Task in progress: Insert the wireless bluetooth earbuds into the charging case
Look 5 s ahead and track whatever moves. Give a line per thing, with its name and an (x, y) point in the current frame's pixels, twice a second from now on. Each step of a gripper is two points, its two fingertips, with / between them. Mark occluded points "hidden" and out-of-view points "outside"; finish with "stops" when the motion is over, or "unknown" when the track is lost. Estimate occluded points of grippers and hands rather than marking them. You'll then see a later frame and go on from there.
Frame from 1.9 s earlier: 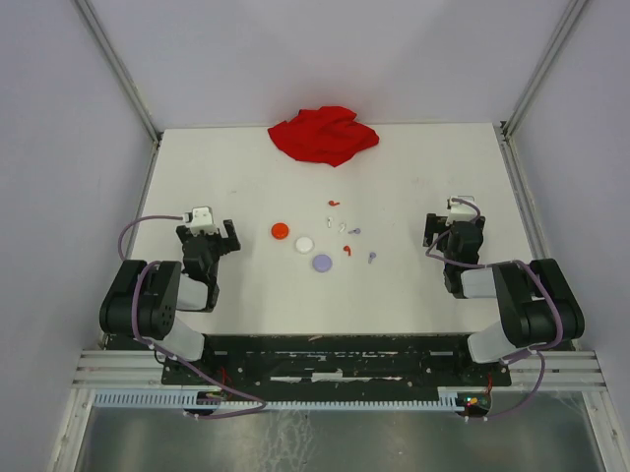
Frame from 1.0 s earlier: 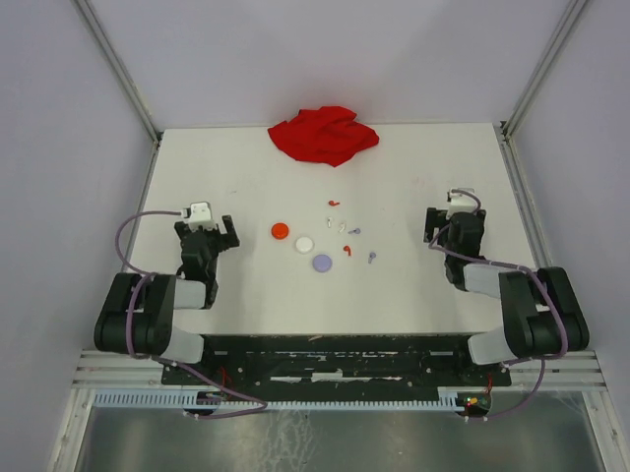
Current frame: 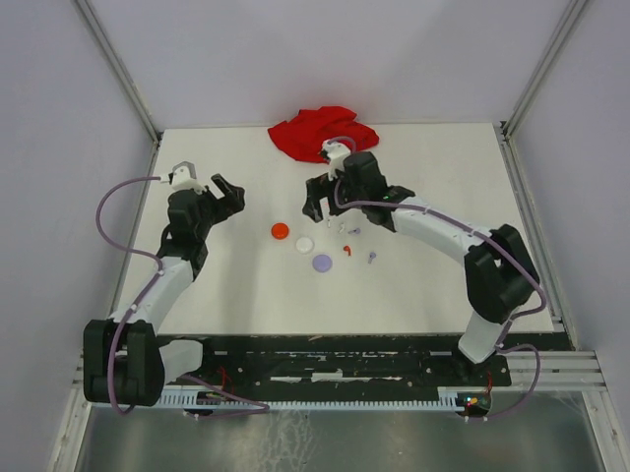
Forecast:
orange charging case: (280, 231) (280, 231) (280, 231) hidden hidden hidden (304, 218) (307, 222) stops
robot's left gripper: (215, 202)/(241, 190) (217, 204)/(242, 192) (215, 208)/(240, 196) (212, 209)/(238, 196) (211, 209)/(236, 196) (220, 211)/(244, 199) (254, 204)/(268, 193) (286, 207)/(293, 201) (297, 216)/(303, 211) (301, 218)/(306, 213) (304, 217)/(307, 214)
robot's right gripper: (306, 209)/(330, 196) (276, 235)/(297, 214) (274, 236)/(291, 216) (275, 238)/(290, 221) (277, 236)/(286, 225) (283, 237)/(292, 225) (295, 217)/(304, 204) (306, 227)/(315, 213) stops

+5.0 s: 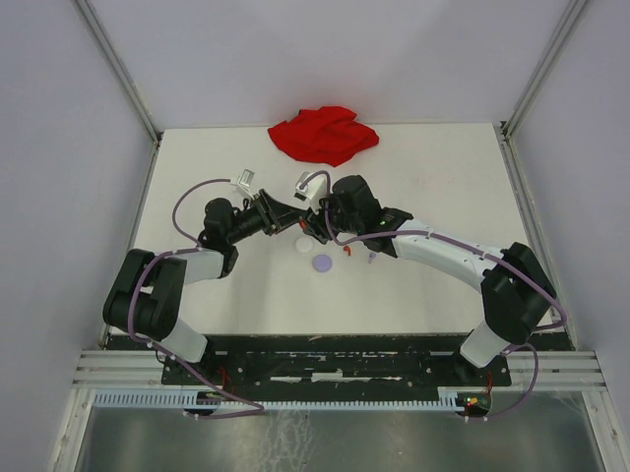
orange charging case: (307, 223) (307, 223) (307, 223) (308, 222) (310, 220) (310, 219) (306, 215) (297, 207) (289, 208) stops
robot's left gripper: (304, 217)/(307, 213) (305, 217)/(308, 215) (306, 217)/(307, 215) (306, 217)/(307, 215) (305, 215)/(306, 213) (307, 213)/(308, 212) (304, 211)/(305, 209) (291, 202)/(291, 199) (282, 203)/(282, 200) stops
robot's right gripper: (305, 229)/(314, 215) (305, 229)/(314, 215) (306, 229)/(314, 214) (309, 225)/(332, 202) (322, 206)/(352, 196) (318, 217)/(347, 209) (320, 222)/(349, 215) (336, 218)/(358, 207) (342, 221)/(361, 211) (337, 237)/(354, 232) (337, 243)/(353, 240)

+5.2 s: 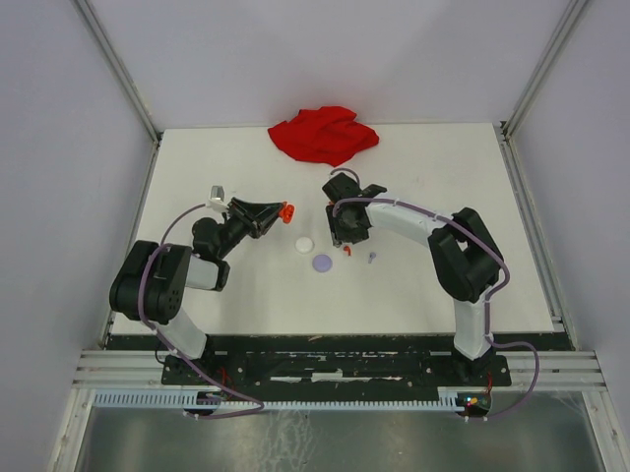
orange charging case: (287, 212) (287, 213) (287, 213) (286, 213) (285, 214) (285, 214) (287, 214) (295, 212) (311, 216) stops
orange earbud: (348, 251) (348, 251) (348, 251) (348, 251) (348, 251) (348, 251) (336, 211) hidden (326, 206) (320, 206) (318, 206)
robot's left gripper: (282, 208)/(282, 204) (282, 209)/(282, 206) (282, 209)/(282, 205) (281, 209)/(280, 205) (280, 209)/(280, 206) (280, 210)/(280, 206) (282, 211)/(281, 207) (290, 207)/(290, 204) (310, 212)/(308, 207) stops
robot's right gripper: (338, 245)/(353, 242) (340, 248)/(353, 246) (342, 250)/(353, 248) (342, 250)/(352, 248) (343, 249)/(351, 248) (344, 248)/(349, 248) (346, 236)/(350, 234) (341, 213)/(345, 211) (327, 207)/(331, 204) (319, 205)/(322, 202) (317, 211)/(320, 207)

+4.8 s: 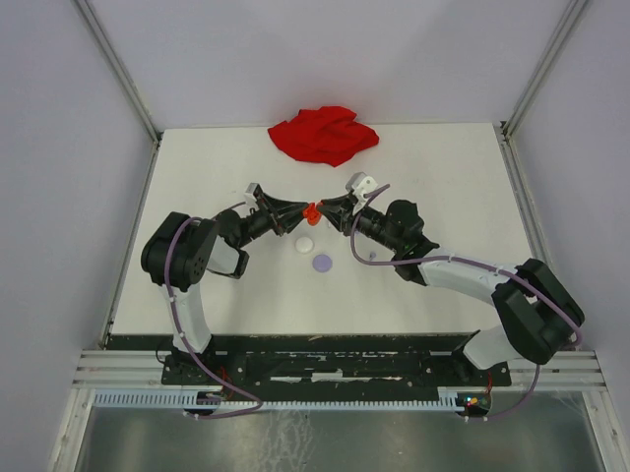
robot's right gripper: (317, 207)/(320, 203) (321, 201)/(324, 198) (345, 191)/(349, 190) (353, 204)/(358, 203) (355, 207)/(359, 207) (355, 208)/(359, 207) (355, 208)/(359, 207) (355, 207)/(359, 207) (356, 207)/(360, 206) (349, 207)/(353, 206) (328, 211)/(331, 208)

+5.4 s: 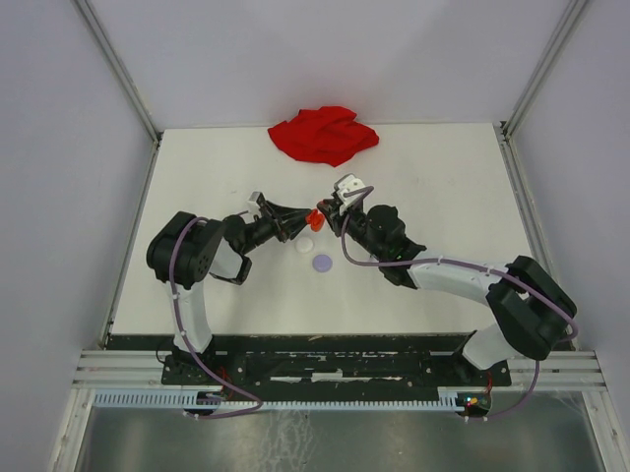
robot's right gripper: (318, 204)/(322, 202) (314, 212)/(317, 209) (315, 214)/(318, 211) (316, 216)/(319, 213) (316, 217)/(320, 213) (317, 210)/(331, 200) (327, 205)/(347, 197) (330, 221)/(350, 213) (327, 220)/(347, 212) (322, 220)/(342, 211) (321, 220)/(340, 212)

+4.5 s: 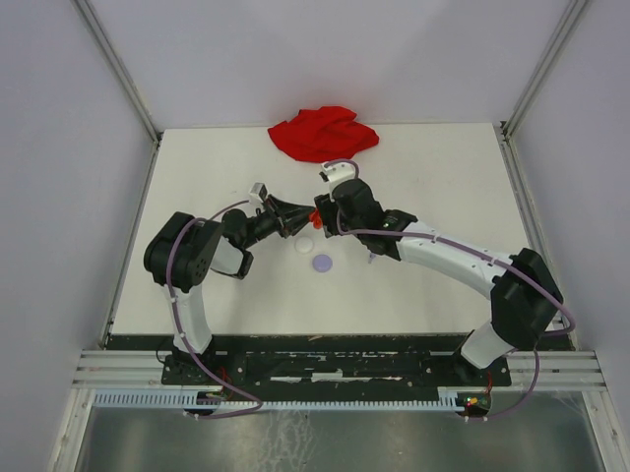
orange charging case: (317, 217) (318, 219) (318, 221) (313, 220) (304, 219) (299, 218) stops
robot's left gripper: (316, 213)/(315, 209) (318, 215)/(317, 211) (319, 216)/(318, 211) (315, 214)/(314, 210) (300, 216)/(299, 211) (295, 213)/(293, 209) stops
robot's right gripper: (322, 220)/(342, 211) (321, 220)/(340, 212) (320, 216)/(340, 207) (327, 207)/(348, 200) (335, 190)/(354, 181) (323, 194)/(340, 186) (315, 202)/(333, 195) (318, 203)/(336, 197) (319, 207)/(337, 202) stops

